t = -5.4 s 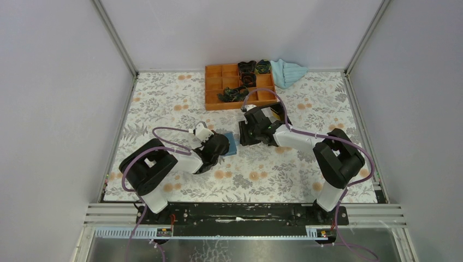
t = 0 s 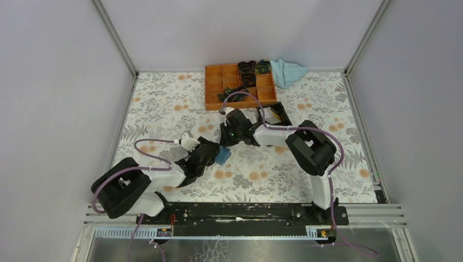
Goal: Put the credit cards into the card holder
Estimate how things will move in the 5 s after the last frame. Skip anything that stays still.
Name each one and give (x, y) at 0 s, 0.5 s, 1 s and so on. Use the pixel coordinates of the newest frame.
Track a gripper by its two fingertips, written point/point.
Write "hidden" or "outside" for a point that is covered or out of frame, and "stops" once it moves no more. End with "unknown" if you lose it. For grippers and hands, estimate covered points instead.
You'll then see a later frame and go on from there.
robot's left gripper: (211, 149)/(217, 143) (207, 151)/(215, 144) (204, 160)/(211, 154) (208, 156)/(213, 152) (209, 155)/(214, 151) (210, 154)/(215, 150) (211, 154)/(217, 149) stops
robot's right gripper: (221, 143)/(222, 143) (221, 144)/(222, 144) (222, 144)/(223, 143) (225, 143)/(226, 143) (229, 139)/(230, 139) stops

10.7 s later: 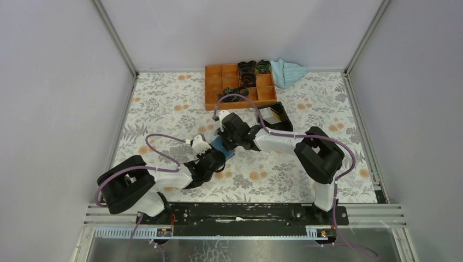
robot's left gripper: (222, 153)/(222, 153) (222, 153)/(222, 153) (222, 153)/(222, 153) (211, 155)/(219, 150) (206, 157)/(210, 154) stops

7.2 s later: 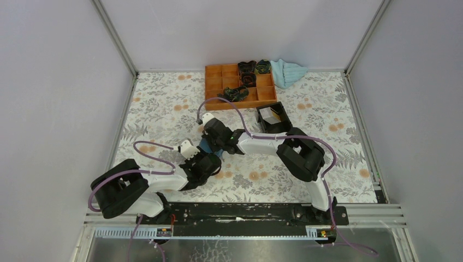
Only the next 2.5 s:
robot's left gripper: (205, 156)/(208, 154) (203, 156)/(209, 152) (197, 155)/(205, 148) (195, 155)/(203, 148) (198, 157)/(202, 154) (200, 157)/(204, 154)
robot's right gripper: (211, 145)/(211, 145) (209, 148)/(211, 146) (210, 150)/(213, 148) (215, 151)/(217, 149) (223, 137)/(223, 137) (218, 144)/(220, 143)

